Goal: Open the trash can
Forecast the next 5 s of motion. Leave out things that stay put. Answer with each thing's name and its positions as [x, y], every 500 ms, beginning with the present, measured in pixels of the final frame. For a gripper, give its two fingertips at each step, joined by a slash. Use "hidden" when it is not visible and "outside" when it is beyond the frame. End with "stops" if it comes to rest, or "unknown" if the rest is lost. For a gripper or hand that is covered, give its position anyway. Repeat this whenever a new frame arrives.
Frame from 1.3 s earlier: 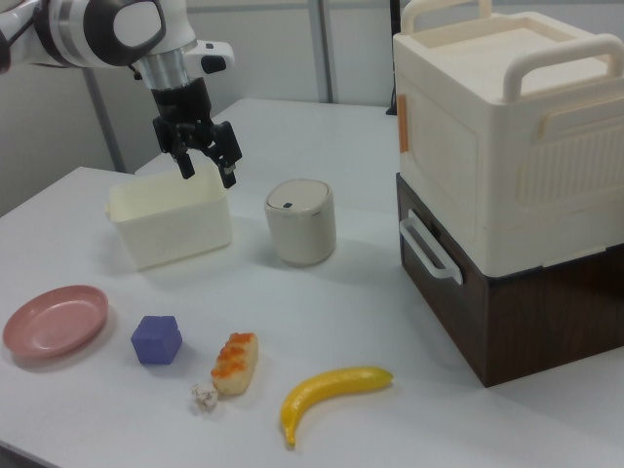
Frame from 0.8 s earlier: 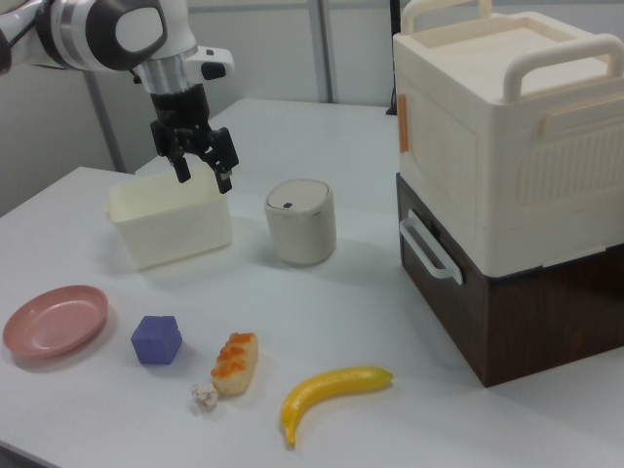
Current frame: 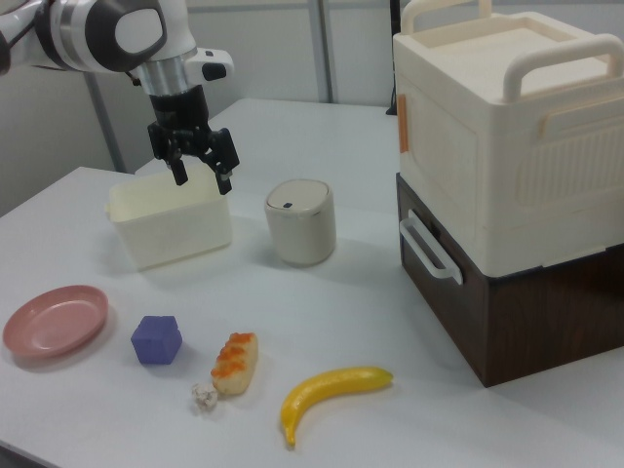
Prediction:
gripper: [226, 192]/[186, 184] [226, 194]/[186, 186] [229, 192]/[188, 184] [228, 194]/[188, 186] [225, 195]/[191, 190] [231, 184]/[231, 184] [252, 178]/[251, 177] [268, 184]/[267, 184] [285, 182]/[284, 181] [292, 191]/[291, 191] [295, 206]/[294, 205]

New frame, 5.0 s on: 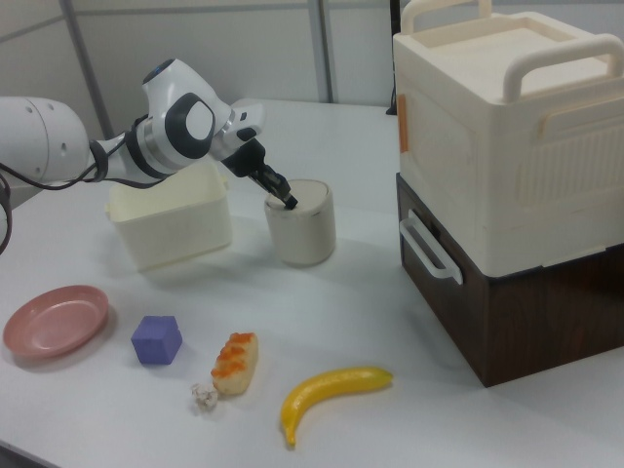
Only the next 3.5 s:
small beige trash can: [301, 221] [301, 215] [301, 208] stops
gripper: [295, 206]/[294, 205] [297, 201]/[296, 200] [312, 146]/[311, 145] [276, 184]/[274, 183] [219, 184]/[213, 183] [212, 188]/[199, 186] [226, 183]/[182, 177] [223, 180]/[178, 173]

